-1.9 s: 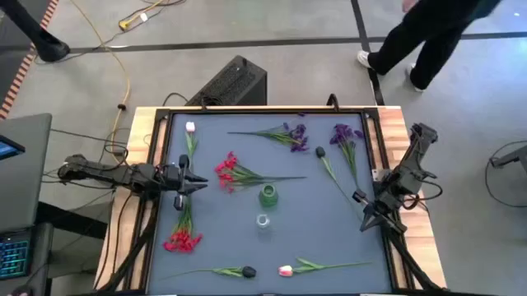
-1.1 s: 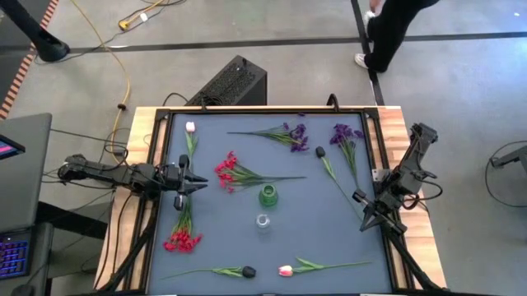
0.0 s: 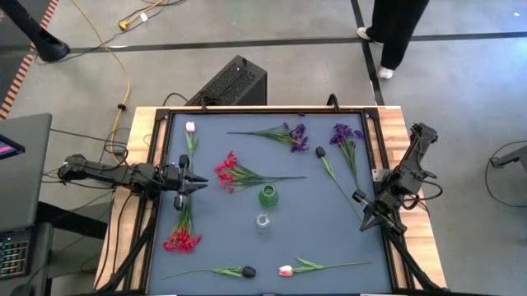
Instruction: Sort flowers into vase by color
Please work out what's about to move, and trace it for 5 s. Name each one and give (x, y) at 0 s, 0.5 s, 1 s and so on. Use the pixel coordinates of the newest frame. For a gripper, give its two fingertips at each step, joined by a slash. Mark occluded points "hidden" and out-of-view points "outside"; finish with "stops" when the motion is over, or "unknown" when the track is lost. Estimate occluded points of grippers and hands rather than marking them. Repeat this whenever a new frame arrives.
robot's left gripper: (208, 182)/(207, 185) (208, 184)/(207, 187) (208, 181)/(207, 184) (208, 177)/(208, 180) (225, 178)/(225, 182) (232, 171)/(232, 175) (218, 151)/(221, 158) (197, 162)/(202, 167) (190, 172)/(196, 176) (194, 179)/(195, 186) (193, 182)/(188, 186)
robot's right gripper: (361, 232)/(359, 231) (361, 232)/(359, 231) (358, 229)/(357, 228) (348, 204)/(348, 203) (326, 187)/(325, 185) (306, 187)/(306, 186) (298, 190)/(298, 188) stops

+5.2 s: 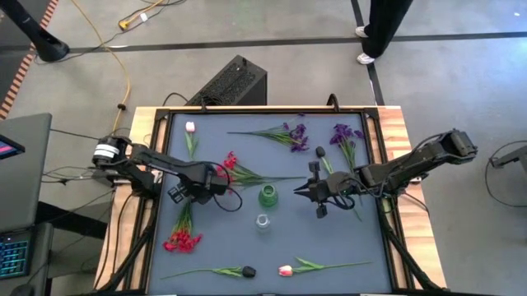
red flower bunch: (184, 224) (184, 224) (188, 221) (216, 221) (209, 202) (202, 183) (205, 169) (224, 162) (243, 156) (249, 159) (250, 159)
robot's left gripper: (194, 182)/(188, 186) (195, 188)/(189, 191) (192, 191)/(185, 193) (204, 195)/(204, 195) (216, 187)/(216, 187) (233, 176)/(233, 176) (235, 158)/(235, 158) (260, 168)/(260, 168) (261, 174)/(261, 174) stops

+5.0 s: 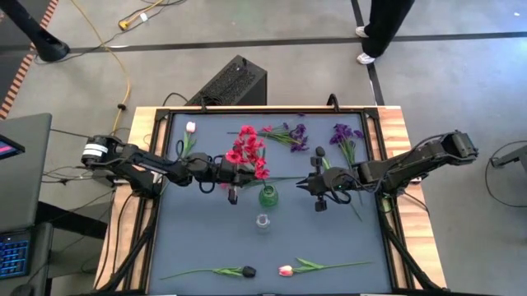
red flower bunch: (250, 159) (250, 162) (251, 178) (254, 186) (254, 189) stops
red flower bunch: (248, 174) (248, 174) (248, 174) (248, 174) (248, 174) (248, 174) (248, 174) (248, 174) (248, 174) (248, 174) (247, 156)
robot's left gripper: (262, 175)/(262, 175) (263, 176)/(262, 180) (264, 177)/(263, 189) (258, 174)/(256, 185) (241, 165)/(239, 177) (218, 149)/(218, 161) (224, 150)/(225, 162) (231, 155)/(232, 166) stops
robot's right gripper: (297, 186)/(297, 184) (297, 186)/(297, 184) (297, 186)/(297, 184) (297, 186)/(297, 184) (297, 186)/(297, 184) (297, 186)/(297, 184) (294, 185)/(294, 182) (293, 169)/(293, 166) (287, 176)/(288, 165) (288, 182)/(288, 172) (287, 176)/(287, 175)

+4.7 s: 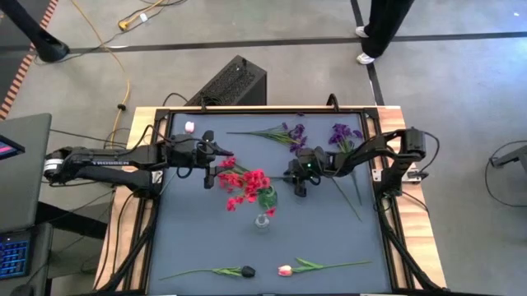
red flower bunch: (248, 174) (246, 144) (245, 113) (232, 106) (228, 106) (228, 104) (229, 103) (228, 105) (226, 107) (221, 109) (215, 110)
robot's left gripper: (233, 156)/(234, 167) (234, 159)/(234, 170) (234, 153)/(235, 164) (239, 139)/(242, 148) (254, 134)/(256, 142) (257, 127)/(259, 136) (257, 128)/(259, 136) (257, 127)/(258, 136) (258, 130)/(258, 133) (257, 131)/(257, 131) (244, 138)/(244, 138)
robot's right gripper: (288, 182)/(289, 177) (286, 167)/(286, 166) (276, 143)/(277, 142) (265, 138)/(266, 137) (263, 137)/(264, 136) (263, 137)/(264, 136) (264, 134)/(264, 133) (262, 136)/(263, 135) (261, 139)/(262, 137) (261, 144)/(263, 135) (279, 153)/(281, 142)

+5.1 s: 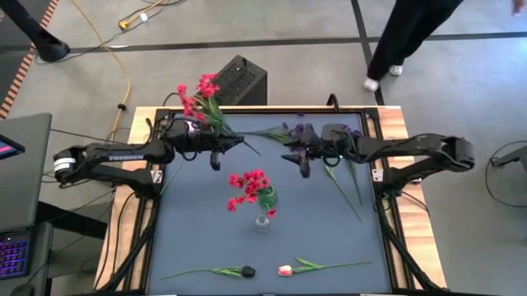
red flower bunch: (212, 111) (222, 117) (245, 123) (251, 132) (255, 138) (259, 143) (262, 144) (263, 146) (261, 151) (261, 156) (262, 158)
robot's left gripper: (243, 139)/(243, 139) (250, 150)/(250, 150) (261, 159)/(261, 159) (262, 168)/(262, 168) (264, 172)/(264, 172) (264, 175)/(264, 175) (266, 176)/(266, 176) (266, 174)/(264, 180) (257, 168)/(254, 176) (240, 168)/(237, 176) (216, 159)/(213, 168)
robot's right gripper: (282, 157)/(284, 146) (285, 174)/(287, 162) (287, 178)/(289, 166) (287, 178)/(289, 165) (287, 178)/(289, 166) (286, 178)/(288, 166) (287, 178)/(288, 165) (287, 178)/(288, 166) (287, 178)/(289, 166) (290, 179)/(291, 166) (299, 175)/(301, 162)

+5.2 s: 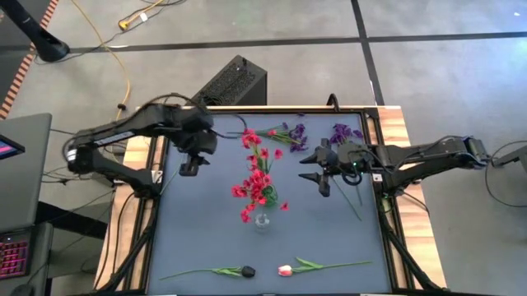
pale pink tulip: (183, 153) (183, 153) (183, 153) (183, 153) (183, 153) (183, 153) (185, 153) (198, 150) (227, 144) (239, 122) (240, 107)
robot's left gripper: (211, 154)/(209, 163) (218, 155)/(217, 163) (231, 157)/(231, 165) (218, 139)/(221, 145) (185, 154)/(190, 159) (181, 156)/(187, 160) (181, 160)/(187, 165) (186, 164)/(186, 164) (223, 157)/(223, 157) (245, 146)/(245, 146) (239, 115)/(239, 115)
robot's right gripper: (299, 175)/(301, 162) (300, 158)/(304, 146) (307, 144)/(313, 135) (303, 156)/(308, 147) (300, 160)/(304, 149) (300, 165)/(303, 155) (300, 167)/(303, 156) (300, 167)/(304, 157) (300, 171)/(303, 160) (297, 169)/(300, 158) (296, 170)/(299, 159)

